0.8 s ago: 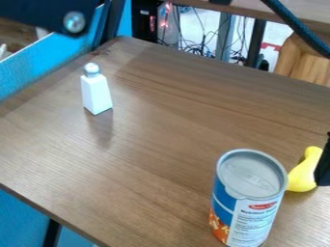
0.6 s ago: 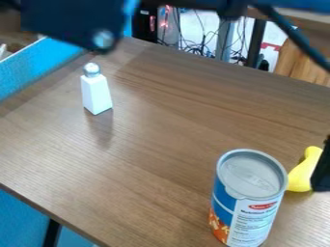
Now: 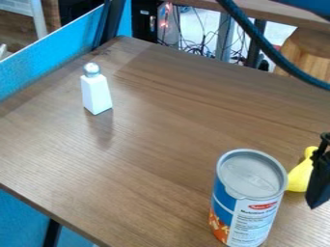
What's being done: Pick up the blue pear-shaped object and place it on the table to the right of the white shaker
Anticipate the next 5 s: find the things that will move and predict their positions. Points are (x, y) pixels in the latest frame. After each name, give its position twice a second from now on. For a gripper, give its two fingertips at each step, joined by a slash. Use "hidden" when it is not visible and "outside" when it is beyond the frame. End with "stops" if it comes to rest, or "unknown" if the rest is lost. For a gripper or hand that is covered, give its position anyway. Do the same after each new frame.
blue pear-shaped toy: hidden hidden hidden hidden hidden (248, 124) (160, 105) (129, 100) (142, 112) (155, 114) (162, 115)
black robot gripper: (311, 207)/(328, 242) (325, 221)/(328, 245) outside outside outside (221, 127)/(258, 160) (142, 109)/(170, 133) (116, 106)/(137, 124) (129, 115)/(150, 133) (142, 117)/(164, 134) (146, 117)/(170, 133)

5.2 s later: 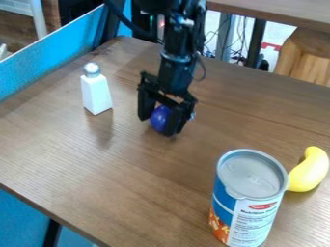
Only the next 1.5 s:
black robot gripper: (142, 119)/(168, 136) (198, 124)/(219, 144) (254, 128)/(269, 152) (310, 133)/(320, 161)

